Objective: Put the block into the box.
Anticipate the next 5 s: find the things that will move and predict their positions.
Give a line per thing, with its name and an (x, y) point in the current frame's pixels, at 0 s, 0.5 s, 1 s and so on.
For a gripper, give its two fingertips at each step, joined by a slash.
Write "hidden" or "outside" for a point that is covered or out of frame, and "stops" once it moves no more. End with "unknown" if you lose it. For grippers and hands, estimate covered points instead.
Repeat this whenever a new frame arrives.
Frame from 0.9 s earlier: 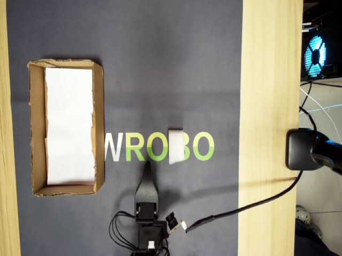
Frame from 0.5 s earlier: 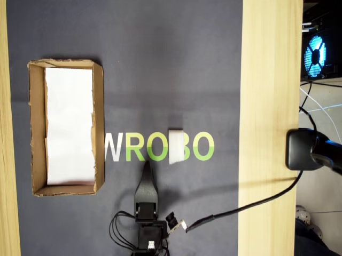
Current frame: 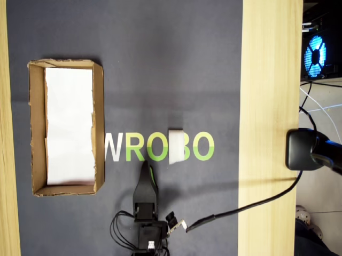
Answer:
black robot gripper: (145, 160)/(149, 163) (144, 159)/(149, 162) (145, 154)/(148, 159) (147, 152)/(148, 159) (155, 154)/(146, 168) (171, 146)/(155, 159) (174, 147)/(153, 154) (183, 139)/(160, 142) (184, 136)/(163, 141) (184, 134)/(165, 144) (183, 132)/(167, 146)

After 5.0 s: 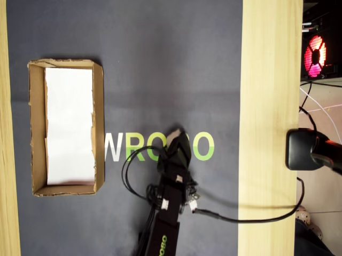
white foam block: (176, 145) (171, 138) (142, 137) (104, 147) (75, 162) (71, 151) (80, 153) (82, 156) stops
black robot gripper: (183, 132)/(167, 146) (169, 122)/(165, 134) (131, 123)/(140, 137) (87, 138)/(108, 153) (56, 160)/(84, 170) (45, 171)/(74, 172) (53, 159)/(82, 159) (90, 140)/(113, 147) (117, 147)/(134, 156) (125, 155)/(140, 159) (129, 160)/(142, 161)

